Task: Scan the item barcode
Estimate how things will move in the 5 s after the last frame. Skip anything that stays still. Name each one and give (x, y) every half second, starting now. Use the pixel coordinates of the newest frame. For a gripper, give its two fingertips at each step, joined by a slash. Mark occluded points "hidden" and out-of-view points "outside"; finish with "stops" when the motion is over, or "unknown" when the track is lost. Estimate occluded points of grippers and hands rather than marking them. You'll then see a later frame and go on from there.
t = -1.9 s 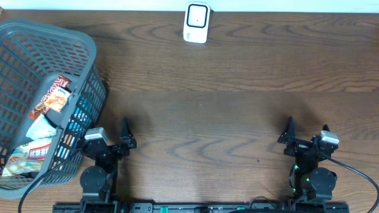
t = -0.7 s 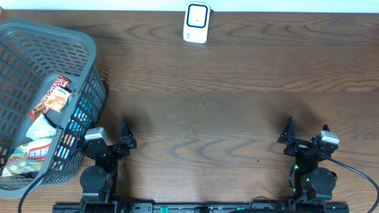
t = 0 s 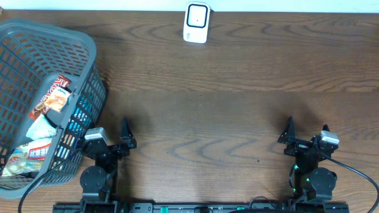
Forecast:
yellow snack bag: (27, 157) (27, 157) (27, 157) (27, 157) (27, 157) (27, 157) (27, 157) (27, 157) (30, 147) (33, 135) (37, 122)
robot's left gripper: (94, 123)/(124, 119) (94, 123)/(124, 119) (110, 120)/(139, 123) (101, 98)/(135, 100) (92, 81)/(126, 77) (16, 126)/(33, 91) (31, 165)/(38, 133) (33, 171)/(39, 140) (44, 163)/(45, 157) (26, 142)/(26, 141) (10, 119)/(10, 118)

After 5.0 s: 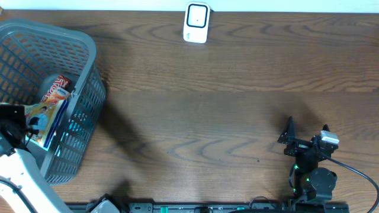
yellow snack bag: (37, 122) (34, 92) (67, 87) (118, 97) (169, 107) (189, 111) stops
robot's left gripper: (10, 119)/(10, 118) (2, 85)/(2, 83) (47, 64)/(47, 63) (149, 62)/(150, 62) (202, 85)/(203, 84) (210, 96)/(212, 96) (198, 102)/(221, 99) (141, 60)/(174, 52) (53, 74)/(71, 41) (22, 124)/(34, 90) (33, 145)/(44, 117)

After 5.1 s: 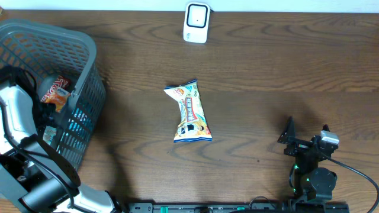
light teal wipes pack: (41, 134) hidden hidden hidden (42, 83) (160, 78) (224, 98) (226, 103) stops
robot's left gripper: (35, 149)/(46, 122) (41, 151)/(53, 125) (47, 145)/(53, 132) (44, 143)/(48, 133) (43, 84)/(47, 74) (166, 71)/(174, 67) (219, 103)/(227, 102) (213, 104)/(231, 102) (205, 103)/(232, 100) (165, 74)/(196, 67) (114, 70)/(144, 55)

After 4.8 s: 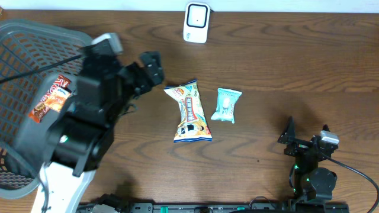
robot's left gripper: (125, 67)/(156, 54) (111, 70)/(142, 55) (71, 66)/(102, 46) (13, 114)/(31, 79) (44, 116)/(64, 90) (64, 119)/(85, 99) (66, 119)/(89, 102) (70, 126)/(93, 110) (69, 125)/(84, 115) (64, 121)/(80, 109) (52, 114)/(71, 99)

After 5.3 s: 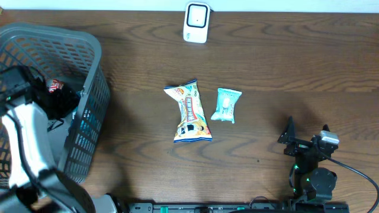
yellow snack bag: (189, 111) (189, 111) (189, 111) (189, 111) (189, 111) (189, 111) (189, 111) (188, 111) (183, 115) (175, 119) (175, 119)
blue mouthwash bottle: (81, 114) (81, 114) (81, 114) (81, 112) (64, 100) (37, 85) (114, 72) (196, 88) (205, 107) (201, 109) (201, 109)
robot's left gripper: (54, 119)/(77, 100) (76, 121)/(97, 109) (75, 118)/(91, 110) (75, 122)/(91, 113) (57, 108)/(75, 97) (28, 94)/(45, 76) (116, 66)/(131, 58) (203, 91)/(220, 88) (199, 106)/(215, 103) (191, 102)/(216, 99) (99, 57)/(132, 45)

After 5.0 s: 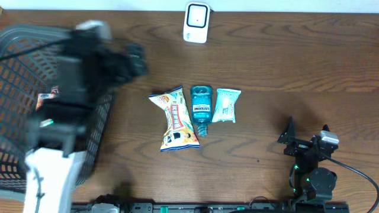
small orange tissue pack: (46, 105) hidden hidden (63, 116) (64, 118) (65, 120) (66, 122) hidden hidden hidden (240, 104)
robot's left gripper: (99, 57)/(132, 45) (21, 113)/(40, 83) (38, 119)/(52, 94) (45, 120)/(55, 97) (36, 110)/(41, 97) (52, 131)/(70, 108) (63, 125)/(69, 119) (33, 100)/(39, 92) (138, 72)/(145, 69) (228, 86)/(236, 85) (237, 102)/(247, 102)

